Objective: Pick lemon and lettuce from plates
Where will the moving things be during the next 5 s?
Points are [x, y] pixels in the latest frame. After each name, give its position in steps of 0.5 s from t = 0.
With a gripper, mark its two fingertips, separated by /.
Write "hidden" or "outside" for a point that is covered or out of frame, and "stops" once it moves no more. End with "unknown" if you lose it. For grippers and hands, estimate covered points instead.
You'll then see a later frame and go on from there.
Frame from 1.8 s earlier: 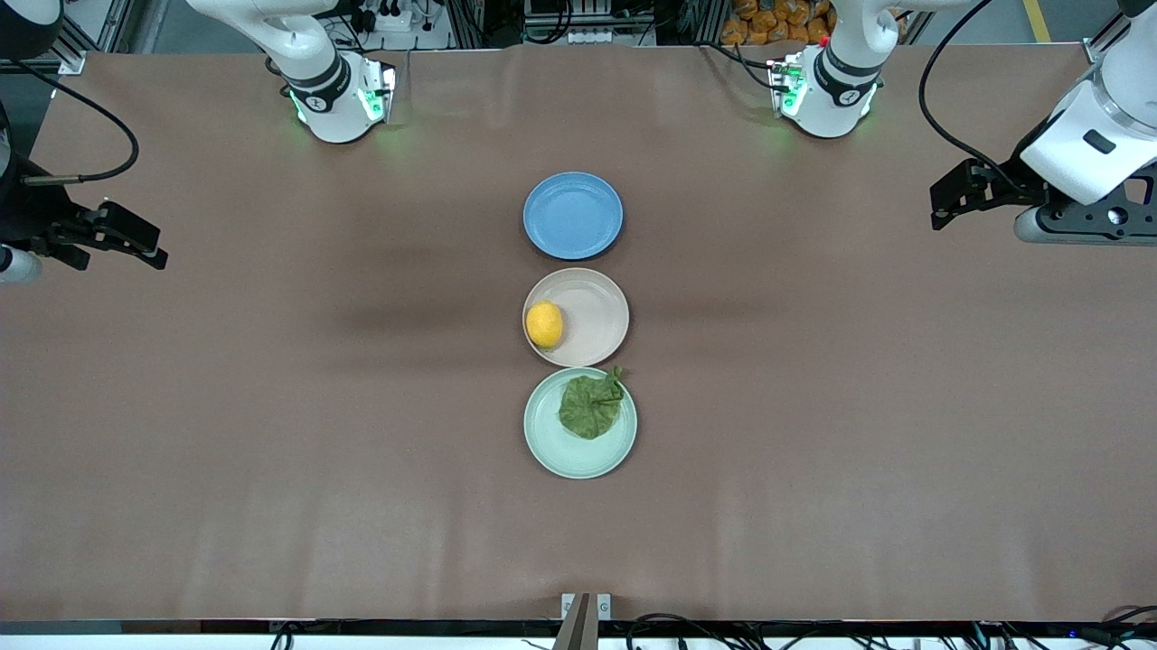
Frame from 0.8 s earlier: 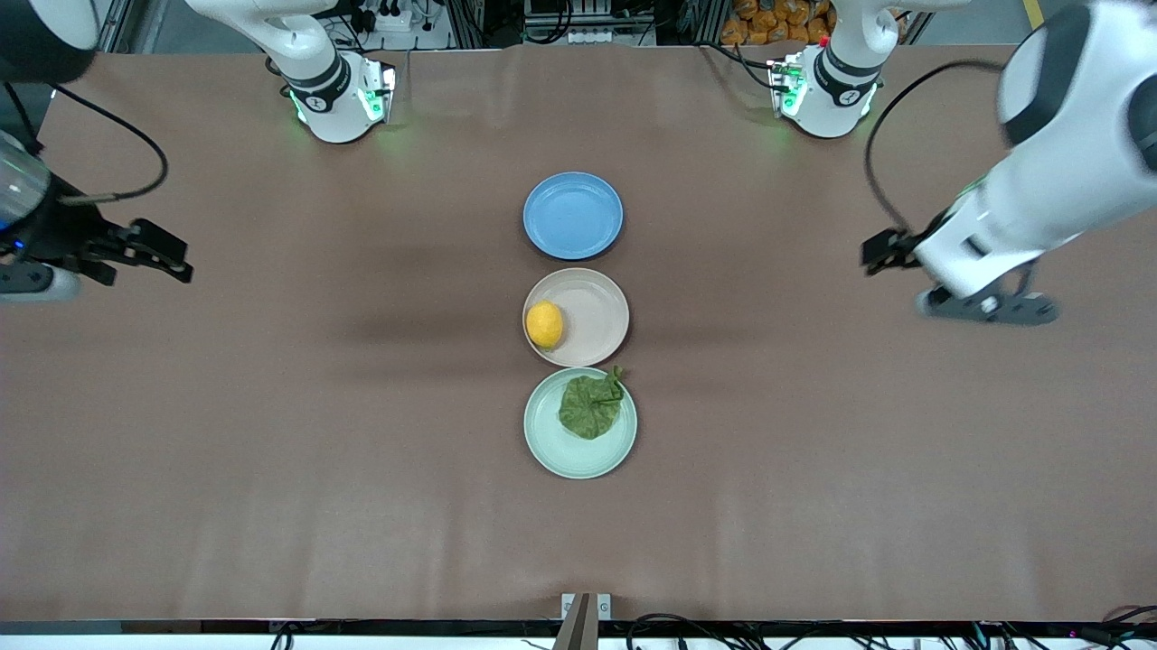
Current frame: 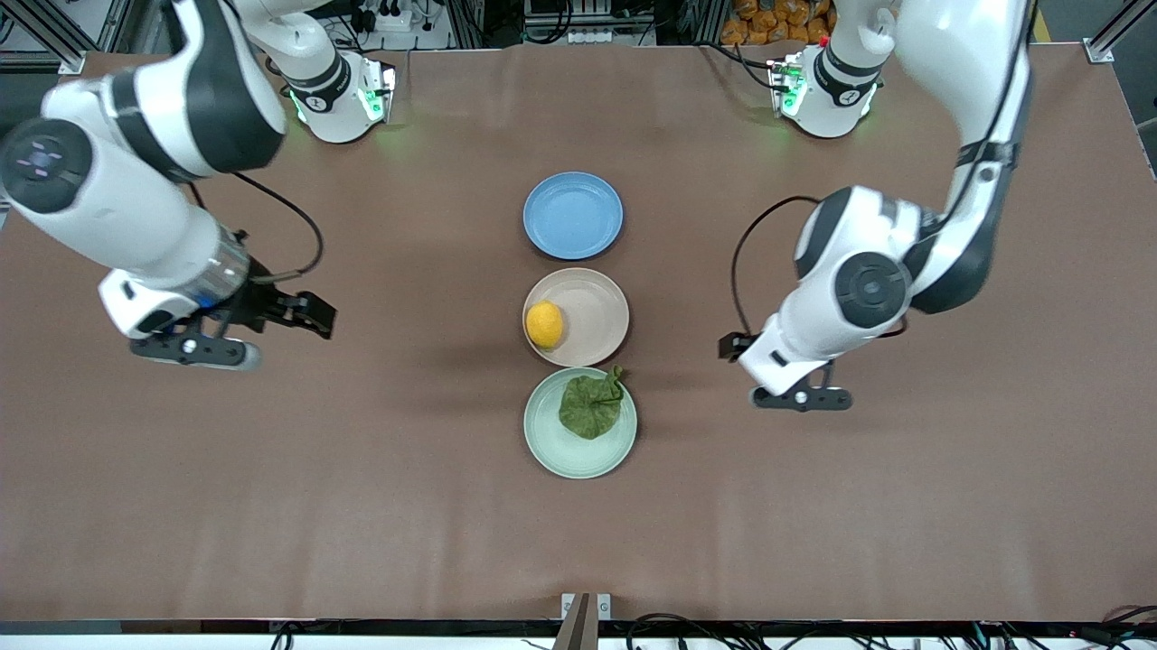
robot's left gripper: [734, 357]/[791, 358] [675, 382]/[727, 377] [668, 391]/[719, 384] [672, 397]/[724, 389] [673, 397]/[724, 389] [673, 398]/[725, 389] [672, 399]/[724, 391] [644, 413]/[694, 405] [598, 417]/[647, 412] [587, 418]/[634, 414] [571, 401]/[617, 400]
robot's right gripper: [263, 326]/[326, 331] [307, 333]/[367, 342] [317, 330]/[376, 338] [333, 326]/[392, 332] [392, 316]/[448, 326] [468, 299]/[518, 311] [500, 302]/[548, 316] [516, 311]/[562, 321] [523, 311]/[568, 320] [526, 316]/[566, 323] [528, 320]/[562, 326]

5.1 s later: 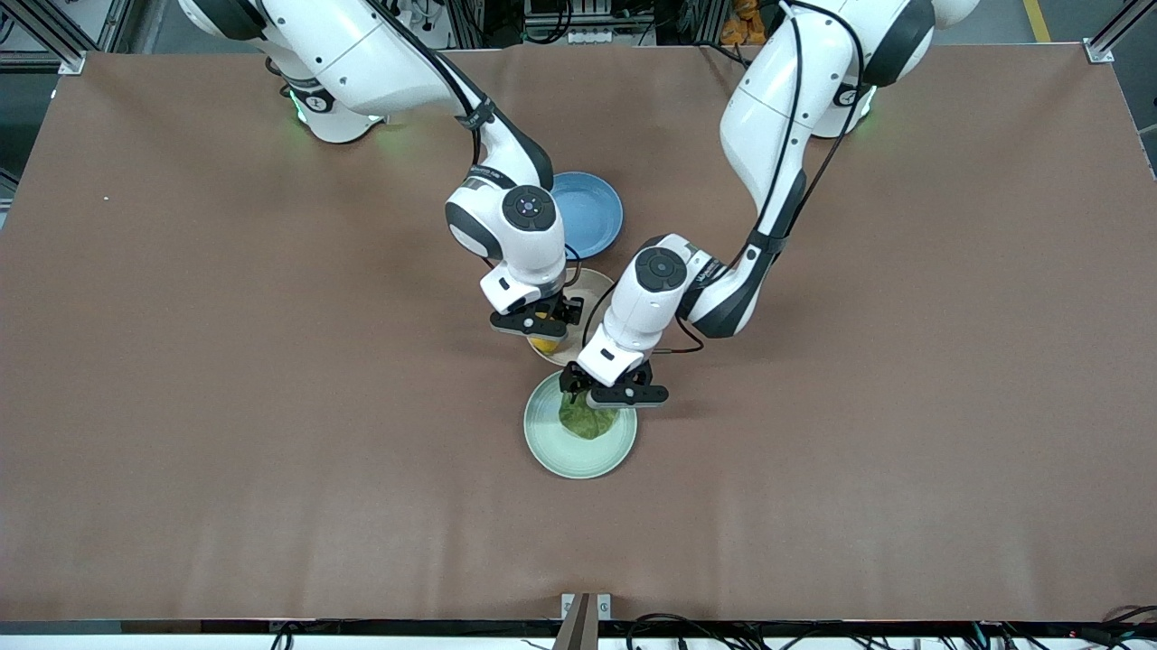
yellow lemon: [544, 330] [523, 328] [428, 315] [333, 324] [260, 326] [224, 328] [224, 340] [250, 350] [263, 359] stops
green lettuce leaf: [591, 404] [590, 407] [583, 410] [580, 413] [595, 418] [654, 414] [740, 396] [843, 374] [918, 360] [930, 349] [914, 350]
robot's left gripper: [570, 400]/[617, 399] [571, 398]/[617, 398] [580, 406]/[605, 404] [594, 409]/[595, 409] [594, 416]/[595, 416] [645, 415]/[645, 415] [743, 397]/[744, 397] [845, 382]/[847, 382] [931, 372]/[932, 373] [925, 359]/[926, 359] [909, 351]/[920, 354]
robot's right gripper: [528, 322]/[562, 327] [512, 316]/[549, 323] [426, 298]/[468, 301] [306, 312]/[350, 313] [244, 315]/[289, 314] [188, 311]/[233, 306] [204, 330]/[245, 327] [234, 340]/[271, 337] [244, 353]/[280, 351] [250, 360]/[285, 358] [248, 360]/[286, 359]

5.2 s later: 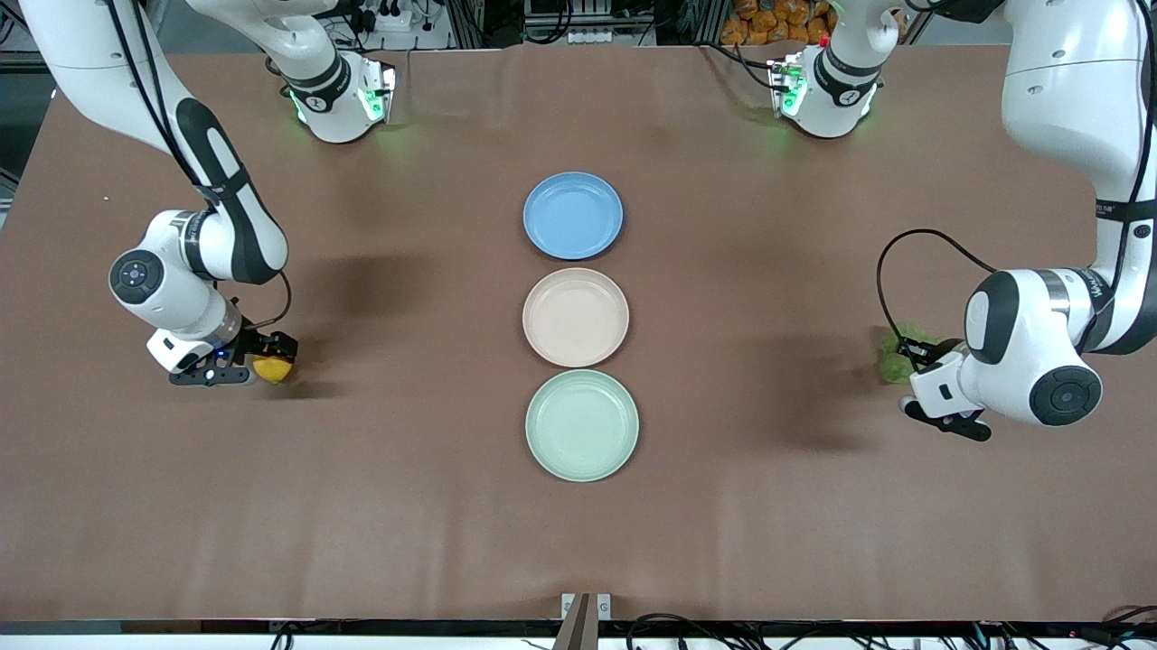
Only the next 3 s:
robot's left gripper: [902, 348]/[928, 357] [888, 351]/[938, 369] [876, 361]/[930, 377] [907, 348]/[972, 357] [962, 316]/[1038, 321] [979, 246]/[1059, 251] [988, 224]/[1069, 231]
robot's right gripper: [242, 360]/[288, 358] [217, 345]/[267, 342] [189, 340]/[243, 336] [153, 342]/[213, 337] [128, 334]/[190, 330] [104, 313]/[170, 309] [88, 280]/[156, 274]

